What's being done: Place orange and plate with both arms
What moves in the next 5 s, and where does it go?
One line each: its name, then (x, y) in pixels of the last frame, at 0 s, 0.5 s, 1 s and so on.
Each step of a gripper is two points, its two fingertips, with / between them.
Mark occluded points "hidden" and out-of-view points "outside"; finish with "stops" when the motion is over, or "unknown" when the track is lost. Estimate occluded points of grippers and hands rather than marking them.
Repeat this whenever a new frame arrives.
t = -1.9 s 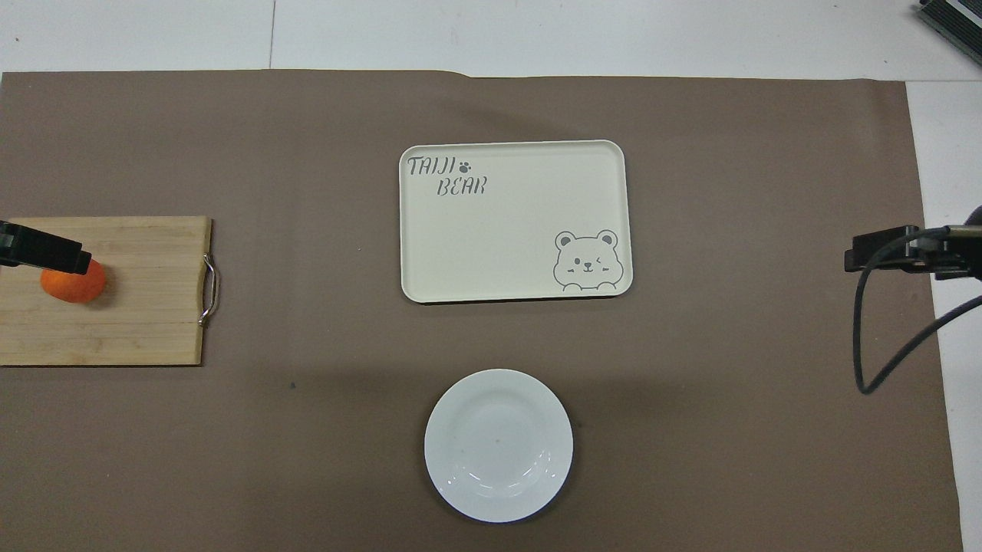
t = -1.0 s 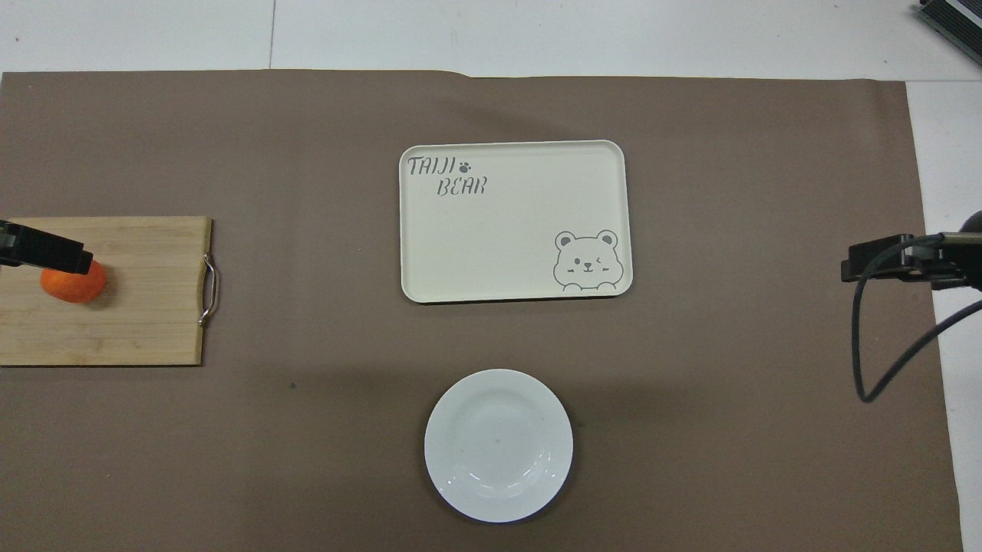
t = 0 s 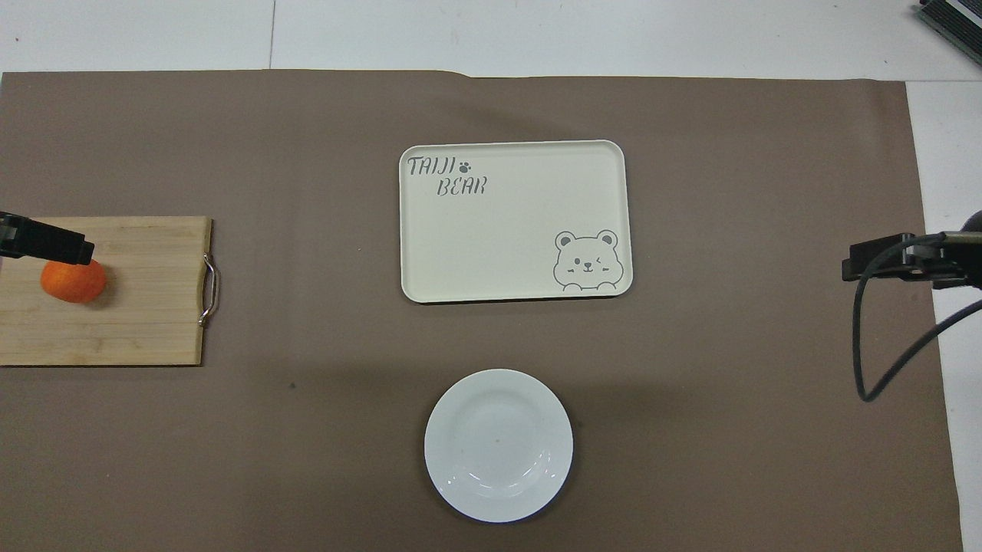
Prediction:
robot's left gripper: (81, 252)/outside (77, 231)/outside (45, 211)/outside (43, 190)/outside (72, 202)/(6, 193) (89, 207)/(26, 198) (106, 217)/(45, 208) (107, 231)/(49, 221) (88, 253)/(30, 246) (97, 268)/(40, 261) (91, 274)/(45, 270)

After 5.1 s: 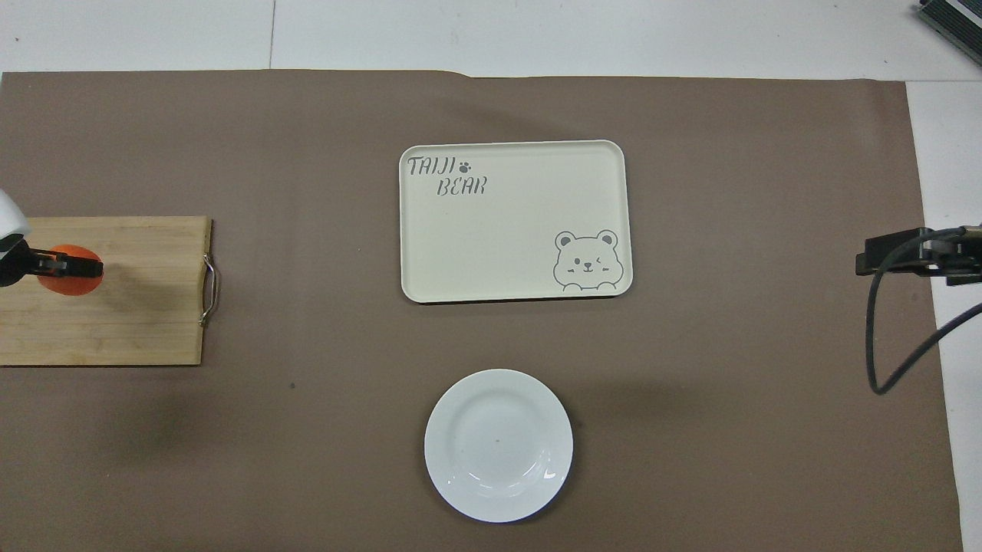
orange: (69, 270) (152, 245) (360, 328) hidden hidden hidden (494, 463) stops
robot's left gripper: (93, 265)/(45, 260) (181, 248)/(133, 229) (391, 333)/(344, 309) (510, 441)/(465, 416) (520, 464)/(479, 440) (524, 464)/(472, 435) (486, 369)/(426, 347) (347, 265)/(276, 240) (196, 249)/(110, 221) (135, 246)/(46, 226) (128, 245)/(40, 238)
robot's right gripper: (948, 276)/(863, 266) (949, 276)/(864, 266) (950, 276)/(866, 265) (953, 277)/(868, 265) (953, 277)/(868, 265) (954, 277)/(869, 265) (951, 274)/(867, 270) (844, 291)/(781, 289) (726, 326)/(681, 320) (624, 362)/(588, 351) (593, 391)/(561, 381)

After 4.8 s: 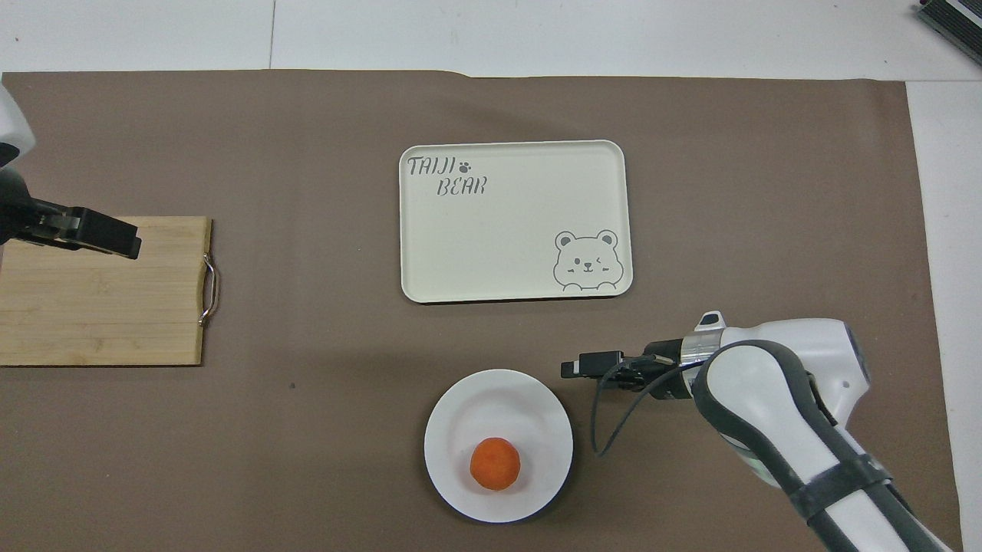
orange: (494, 463) (494, 463) (494, 463) (494, 463) (491, 463) (484, 420) (486, 384) (484, 372) (502, 335) (517, 256) (517, 204)
white round plate: (499, 445) (499, 445) (499, 445) (499, 445) (495, 445) (491, 437) (482, 417) (481, 372) (494, 313) (527, 249) (544, 203)
robot's right gripper: (596, 381)/(563, 370) (581, 402)/(550, 392) (564, 425)/(533, 415) (560, 435)/(529, 428) (549, 441)/(531, 438) (539, 438)/(537, 438) (532, 419)/(530, 419) (525, 381)/(523, 381) (546, 322)/(545, 321) (581, 258)/(579, 257) (596, 213)/(595, 212)

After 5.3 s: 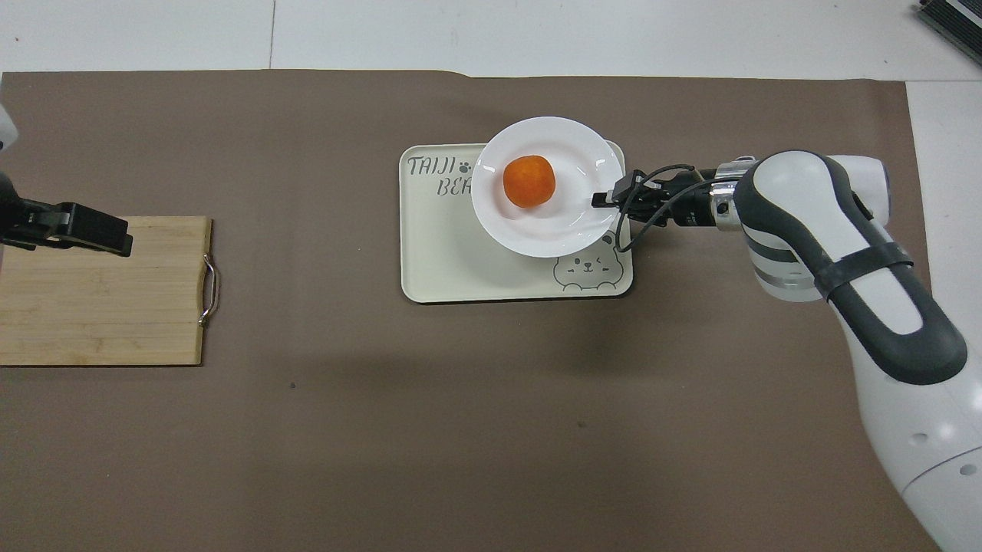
orange: (528, 181) (522, 150) (500, 172) (501, 182) (506, 187) stops
white round plate: (546, 187) (542, 175) (507, 199) (506, 212) (507, 218) stops
robot's right gripper: (595, 204)/(594, 202) (587, 193)/(586, 191) (554, 214)/(552, 213) (554, 225)/(552, 223) (554, 230)/(552, 228) (566, 251)/(554, 242) (604, 246)/(572, 230) (678, 199)/(627, 195) (748, 188)/(684, 189) (840, 223)/(762, 222) (894, 254)/(809, 246)

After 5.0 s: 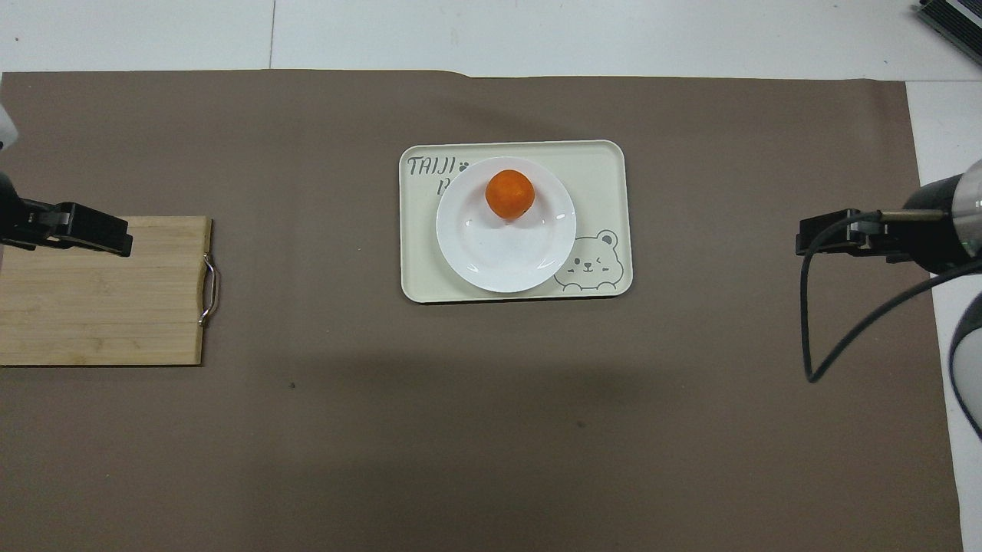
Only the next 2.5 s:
robot's right gripper: (885, 252)/(802, 244) (967, 286)/(879, 263) (938, 316)/(851, 298) (944, 309)/(857, 298) (953, 305)/(866, 295) unknown

